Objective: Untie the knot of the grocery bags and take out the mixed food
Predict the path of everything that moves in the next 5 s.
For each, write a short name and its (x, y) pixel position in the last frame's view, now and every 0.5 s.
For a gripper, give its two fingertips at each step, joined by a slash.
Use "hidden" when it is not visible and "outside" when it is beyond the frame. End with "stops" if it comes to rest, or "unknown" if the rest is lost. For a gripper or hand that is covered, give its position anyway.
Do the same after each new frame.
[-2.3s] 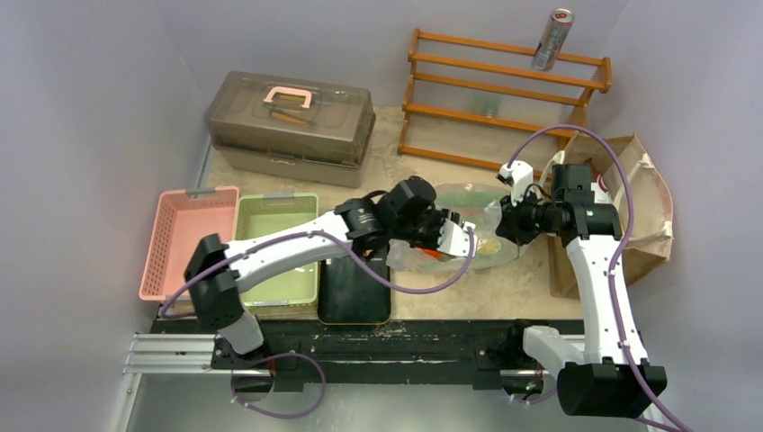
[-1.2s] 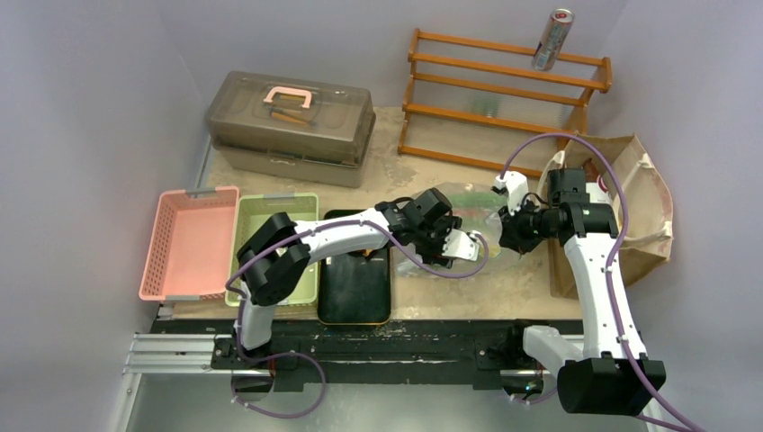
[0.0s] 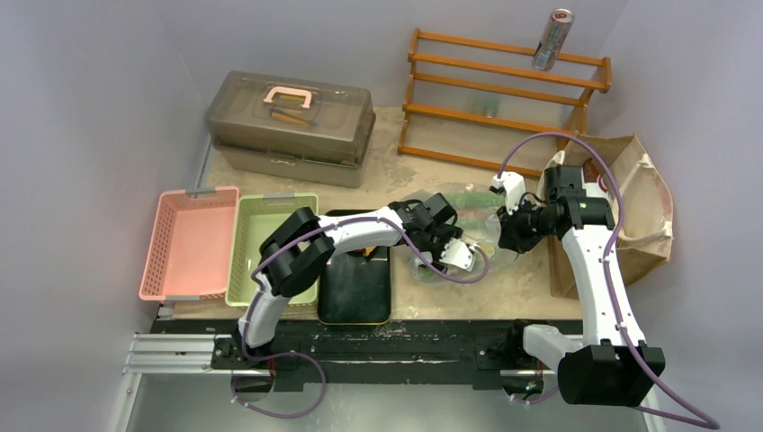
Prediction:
clear plastic grocery bag: (461, 233) (457, 237) (452, 242) (449, 242) (452, 232) (455, 233) (456, 237) (455, 238) stops
small orange pumpkin: hidden hidden hidden (425, 197) (331, 167) (245, 204) (199, 241) (199, 268) hidden hidden (191, 280)
plastic-wrapped green stalks: (467, 203) (464, 216) (460, 234) (457, 245) (460, 238) (466, 235) (471, 234) (471, 235) stops
bumpy green gourd: (467, 203) (465, 209) (462, 217) (460, 220) (459, 213) (460, 211) (457, 212) stops
white cauliflower: (475, 247) (470, 253) (463, 261) (460, 263) (465, 254) (470, 255) stops
orange carrot: (470, 218) (461, 225) (450, 234) (443, 238) (447, 232) (451, 229) (453, 229) (452, 229) hidden hidden (453, 229)
robot's left gripper: (439, 242)/(430, 263) (463, 222)/(457, 250) (473, 216)/(472, 243) (447, 176)/(449, 206) (336, 155)/(351, 178) (234, 206)/(257, 214) (195, 238)/(218, 239) (193, 220)/(225, 225) (422, 196)/(422, 209) (455, 249)/(453, 260) (424, 253)/(417, 282)
robot's right gripper: (499, 244)/(499, 244) (498, 243)/(498, 243) (498, 223)/(498, 223) (504, 183)/(504, 183) (503, 163)/(503, 163) (498, 184)/(498, 184) (492, 193)/(492, 193) (488, 197)/(488, 197) (486, 203)/(486, 203) (489, 209)/(489, 209) (492, 231)/(492, 231)

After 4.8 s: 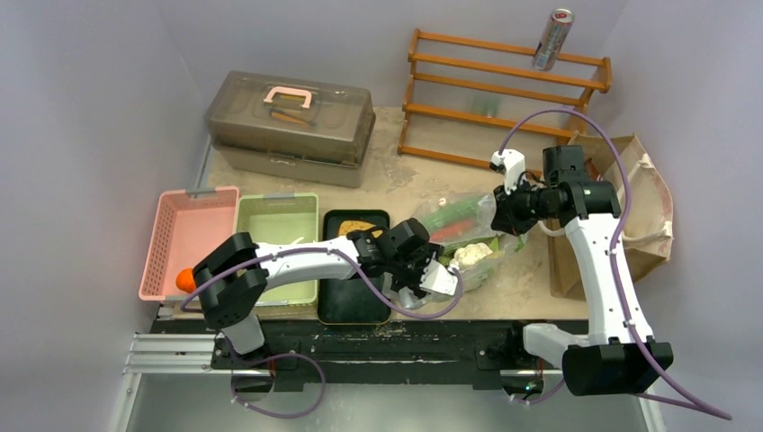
clear plastic grocery bag: (454, 245) (459, 243) (459, 245) (462, 253) (459, 258) (458, 260) stops
plastic-wrapped green stalks: (466, 239) (467, 239) (467, 240) (467, 244) (465, 250) (463, 253) (461, 256) (458, 257) stops
bumpy green gourd: (449, 216) (455, 211) (455, 212) (454, 224) (453, 229) (452, 230) stops
white cauliflower: (472, 258) (476, 259) (475, 262) (470, 273) (466, 279) (466, 279) (465, 279) (464, 279) stops
robot's left gripper: (426, 259)/(418, 286) (426, 239)/(426, 261) (418, 249)/(418, 252) (431, 239)/(430, 244) (422, 248)/(418, 263) (399, 240)/(398, 265) (395, 269)/(389, 294) (397, 237)/(401, 256) (388, 239)/(396, 270) (375, 251)/(382, 278) (395, 233)/(399, 268)
robot's right gripper: (492, 226)/(492, 226) (492, 234)/(492, 234) (492, 231)/(492, 231) (494, 228)/(494, 228) (498, 247)/(498, 247) (501, 256)/(501, 256) (499, 261)/(504, 255) (479, 240)/(487, 222) (435, 266)/(435, 264) (432, 272)/(434, 252) (446, 284)/(450, 253)

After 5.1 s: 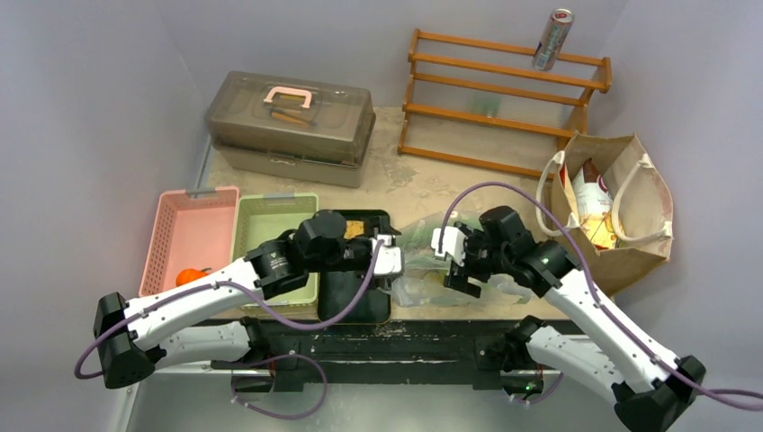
clear plastic grocery bag: (454, 261) (450, 267) (447, 271) (446, 271) (448, 266) (451, 258) (455, 258) (463, 259) (460, 258) (455, 251) (458, 247)
plastic-wrapped green stalks: (454, 254) (455, 254) (455, 254) (455, 253) (454, 252) (453, 250) (453, 242) (451, 232) (442, 229) (431, 220) (435, 171)
bumpy green gourd: (448, 234) (449, 235) (450, 236) (451, 234) (450, 233) (450, 232) (457, 235) (465, 241) (468, 242) (472, 242) (463, 237)
robot's left gripper: (401, 236)/(403, 272) (413, 273)/(409, 288) (406, 276)/(402, 286) (463, 237)/(461, 251) (425, 251)/(421, 276) (411, 250)/(410, 271) (425, 253)/(425, 255) (450, 242)/(450, 245) (422, 229)/(422, 232) (380, 227)/(380, 230) (390, 204)/(392, 207)
robot's right gripper: (450, 284)/(455, 252) (483, 275)/(484, 270) (480, 222)/(480, 222) (470, 223)/(470, 223) (467, 222)/(467, 222) (465, 224)/(465, 224) (465, 225)/(465, 225) (464, 223)/(464, 223) (475, 229)/(475, 229) (507, 232)/(507, 232) (500, 221)/(500, 221)

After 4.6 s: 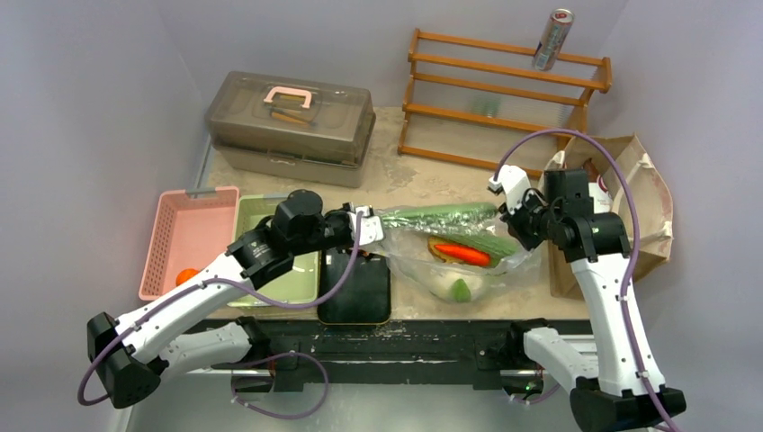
clear plastic grocery bag: (454, 249) (459, 246) (462, 235) (452, 247) (451, 248) (451, 245) (453, 248) (454, 244) (454, 245) (457, 247) (464, 246)
plastic-wrapped green stalks: (429, 218) (436, 159) (466, 72) (423, 64) (294, 153) (280, 220) (262, 240) (249, 271) (242, 279) (238, 283) (235, 285)
bumpy green gourd: (473, 242) (460, 235) (466, 236) (460, 235) (457, 232) (453, 228) (455, 230) stops
robot's left gripper: (375, 220)/(376, 224) (403, 191)/(405, 193) (448, 106)/(450, 107) (403, 92)/(405, 94) (268, 203)/(271, 205) (264, 251)/(267, 252) (249, 247)/(252, 248) (233, 287)/(236, 288) (243, 232)/(272, 252) (433, 195)/(433, 204) (465, 223)/(460, 238)
robot's right gripper: (509, 231)/(509, 231) (497, 217)/(497, 217) (494, 214)/(494, 214) (493, 211)/(493, 211) (488, 190)/(488, 190) (485, 183)/(485, 183) (492, 210)/(492, 210) (492, 213)/(492, 213) (492, 213)/(492, 213) (496, 209)/(496, 209) (489, 212)/(489, 212)

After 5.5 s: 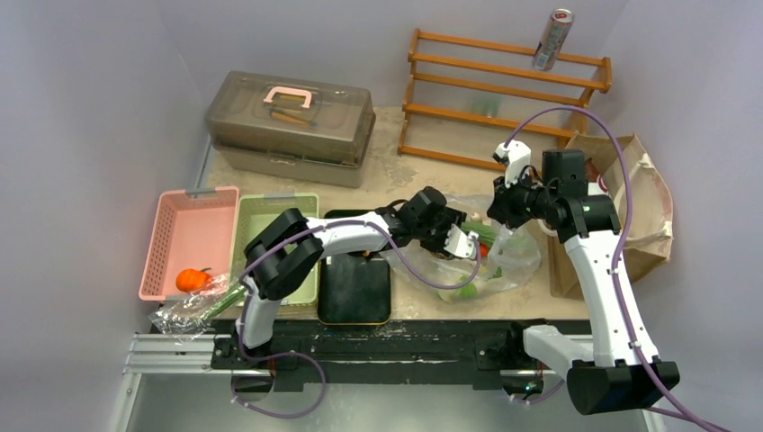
clear plastic grocery bag: (464, 247) (464, 248) (446, 242) (444, 241) (443, 235) (442, 230) (440, 225) stops
bumpy green gourd: (458, 229) (457, 228) (444, 215) (447, 215) (454, 199) (470, 168) (381, 91) (284, 154) (262, 255) (258, 276) (262, 278)
white cauliflower: (461, 277) (460, 277) (450, 271) (447, 269) (444, 267) (441, 267) stops
orange carrot: (461, 248) (459, 249) (443, 245) (440, 243) stops
brown bread slice: hidden (442, 243) (428, 234) (427, 234) (427, 230) (425, 224) stops
white mushroom: (473, 223) (473, 223) (457, 224) stops
robot's left gripper: (453, 218)/(447, 238) (445, 220)/(444, 226) (408, 209)/(409, 218) (411, 207)/(413, 218) (407, 210)/(409, 221) (449, 180)/(453, 192) (442, 105)/(449, 117) (247, 177)/(258, 183) (248, 271)/(257, 275) (238, 242)/(268, 256) (359, 171)/(363, 186)
robot's right gripper: (488, 213)/(488, 213) (492, 215)/(492, 215) (498, 218)/(498, 218) (503, 216)/(503, 216) (509, 192)/(509, 192) (505, 195)/(505, 195) (505, 192)/(505, 192) (505, 192)/(505, 192) (504, 192)/(504, 192) (498, 193)/(498, 193) (500, 216)/(500, 216)

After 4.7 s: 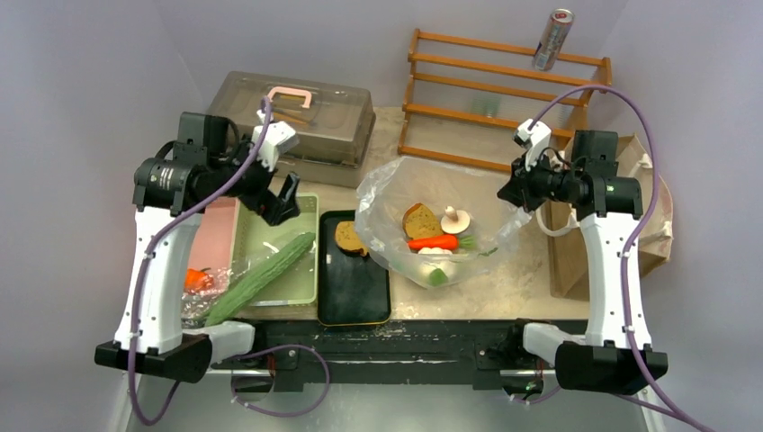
clear plastic grocery bag: (440, 221) (447, 227) (452, 233) (453, 238) (452, 237) (453, 233) (457, 236) (450, 236) (449, 230) stops
bumpy green gourd: (260, 279) (260, 280) (253, 287) (249, 290) (249, 292) (249, 292) (251, 288) (258, 282) stops
white cauliflower: (438, 267) (437, 265) (438, 265) (443, 266) (453, 265) (457, 263) (473, 234) (423, 218) (293, 228) (203, 242) (205, 247)
orange carrot: (435, 242) (436, 242) (439, 242) (440, 241) hidden (445, 229) hidden (435, 239) (439, 238) stops
brown bread slice: (422, 222) (423, 222) (426, 221) (426, 218) (426, 211) (430, 206) (431, 208) hidden hidden (430, 214) (430, 214)
robot's left gripper: (273, 184)/(299, 210) (441, 205)/(441, 208) (422, 271)/(417, 286) (446, 249)/(443, 274) (444, 247)/(440, 277) (445, 245)/(444, 260) (468, 223)/(468, 240) (445, 188)/(446, 209) (275, 112)/(291, 120) (182, 223)/(213, 219) (249, 148)/(281, 167)
robot's right gripper: (498, 194)/(498, 194) (502, 225)/(502, 225) (501, 234)/(501, 234) (500, 243)/(500, 243) (500, 243)/(500, 243) (499, 242)/(499, 242) (498, 238)/(498, 238) (496, 222)/(496, 222) stops

